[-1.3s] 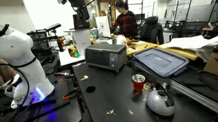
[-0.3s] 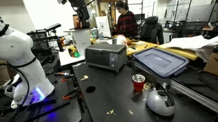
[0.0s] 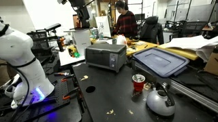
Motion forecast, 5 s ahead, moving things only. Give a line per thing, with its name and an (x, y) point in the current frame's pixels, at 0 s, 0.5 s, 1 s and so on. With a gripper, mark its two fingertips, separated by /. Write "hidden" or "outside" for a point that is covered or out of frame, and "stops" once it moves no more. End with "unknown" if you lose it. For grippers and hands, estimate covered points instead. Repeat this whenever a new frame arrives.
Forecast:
gripper: (89, 26)/(85, 26) (91, 29)/(87, 28) (96, 42)/(91, 39) (99, 52)/(92, 49) (104, 61)/(93, 59) (112, 66)/(100, 65) (118, 69)/(106, 68) (121, 71)/(109, 69) (121, 70)/(109, 68) (122, 71)/(110, 68) (128, 72)/(116, 70)

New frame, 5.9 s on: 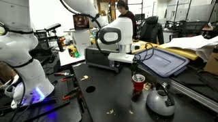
red plastic cup: (138, 83) (139, 83) (139, 83) (139, 83) (138, 83) (138, 83) (138, 83) (136, 82) (137, 82) (132, 81) (125, 80)
wrapped candy: (138, 78) (138, 78) (139, 79) (138, 79) (138, 79) (137, 79) (138, 79) hidden (137, 81) (132, 80) (124, 79)
gripper: (132, 75)/(120, 73) (137, 77)/(124, 75) (139, 78)/(126, 75) (140, 79)/(128, 76) (139, 77)/(127, 74) (138, 77)/(127, 74) (138, 79)/(127, 75) (136, 80)/(129, 78) (133, 79)/(133, 79) (129, 79)/(128, 79) (121, 78)/(120, 78)

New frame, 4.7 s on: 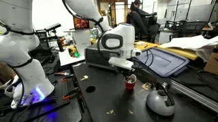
red plastic cup: (130, 81) (122, 80) (119, 79) stops
wrapped candy: (130, 80) (121, 79) (118, 77) (117, 77) stops
gripper: (126, 79)/(126, 79) (118, 78)/(118, 78) (115, 77)/(114, 77) (114, 77)/(114, 77) (117, 76)/(110, 76) (123, 66)/(112, 66) (126, 61)/(114, 60) (119, 63)/(107, 58) (120, 67)/(108, 61) (120, 68)/(108, 61) (119, 76)/(107, 70)

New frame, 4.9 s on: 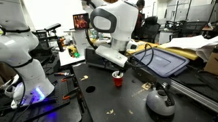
gripper: (119, 75)/(106, 68) (120, 86)/(107, 79) (120, 88)/(108, 81) (119, 87)/(108, 79) (120, 86)/(110, 78) (127, 86)/(117, 79) (127, 85)/(117, 78) (126, 86)/(115, 78) (126, 83)/(115, 76) (126, 82)/(116, 74) (127, 83)/(118, 76)

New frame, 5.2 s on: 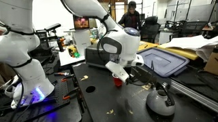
red plastic cup: (118, 79) (118, 79) (118, 80) (120, 80) (121, 81) (123, 81) (124, 79) (124, 76) (126, 69) (127, 72) (127, 77)
gripper: (127, 84)/(118, 77) (124, 83)/(120, 80) (122, 79)/(121, 79) (124, 78)/(124, 77) (124, 78)/(124, 78) (126, 77)/(125, 77) (127, 75)/(126, 75) (125, 71)/(124, 72) (126, 64)/(125, 64) (128, 66)/(127, 66) (127, 71)/(127, 71)

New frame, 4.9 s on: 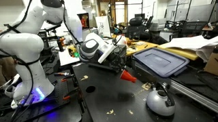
red plastic cup: (128, 76) (124, 83) (123, 84) (125, 78) (128, 69) (128, 65) (128, 52) (126, 59) (123, 66) (120, 73) (115, 76)
wrapped candy: hidden hidden hidden hidden hidden (109, 88) (103, 85) stops
wrapped candy: hidden hidden hidden hidden hidden (116, 85) (106, 90) (105, 90) stops
gripper: (127, 70)/(127, 71) (124, 77)/(123, 77) (123, 77)/(122, 78) (125, 71)/(124, 71) (126, 63)/(126, 63) (126, 58)/(126, 59) (126, 45)/(126, 46) (124, 52)/(124, 52) (123, 59)/(123, 60) (121, 66)/(121, 66) (117, 69)/(116, 69)

